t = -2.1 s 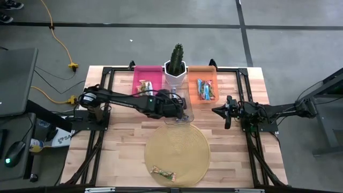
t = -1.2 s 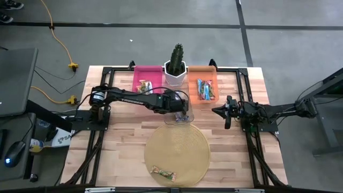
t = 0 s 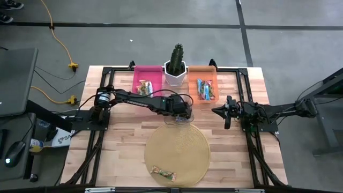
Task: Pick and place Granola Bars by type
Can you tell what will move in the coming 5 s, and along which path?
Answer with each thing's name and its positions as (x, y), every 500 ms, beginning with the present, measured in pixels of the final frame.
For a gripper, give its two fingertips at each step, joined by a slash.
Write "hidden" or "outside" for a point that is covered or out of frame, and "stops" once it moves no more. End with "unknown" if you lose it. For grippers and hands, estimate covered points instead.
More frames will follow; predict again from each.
robot's left gripper: (178, 109)/(182, 110) (181, 103)/(188, 106) (179, 92)/(185, 98) (164, 92)/(167, 100) (146, 94)/(147, 104) (134, 106)/(135, 117) (135, 128)/(131, 137) (137, 133)/(133, 141) (139, 137)/(136, 145) (148, 148)/(145, 157) (158, 163)/(154, 172)

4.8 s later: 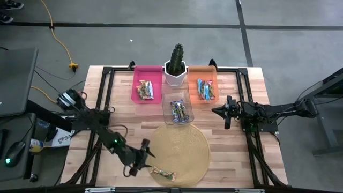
green-wrapped granola bar: (163, 173) (163, 173) (163, 173) (163, 173) (163, 173) (164, 173) (165, 174) (168, 173) (175, 166) (182, 132) (181, 85)
robot's left gripper: (155, 157)/(152, 166) (159, 167)/(155, 175) (160, 166)/(155, 174) (159, 167)/(155, 175) (160, 167)/(156, 175) (161, 165)/(157, 173) (159, 167)/(157, 172) (160, 167)/(158, 172) (170, 161)/(169, 166) (172, 132)/(176, 137) (171, 90)/(176, 93)

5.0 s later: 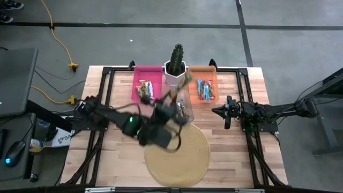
green-wrapped granola bar: (181, 85) (158, 45) hidden hidden hidden (156, 92) stops
robot's left gripper: (171, 90)/(176, 93) (155, 54)/(160, 55) (132, 42)/(137, 43) (136, 61)/(140, 61) (145, 82)/(148, 82) (146, 91)/(149, 91) (148, 91)/(152, 91) (151, 87)/(158, 88) (167, 79)/(172, 82) (160, 86)/(161, 90) (137, 101)/(137, 101)

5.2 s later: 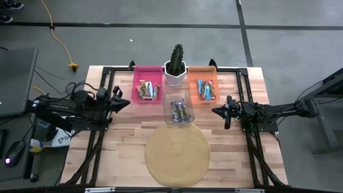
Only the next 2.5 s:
robot's left gripper: (131, 103)/(131, 103) (129, 109)/(129, 109) (135, 113)/(135, 113) stops

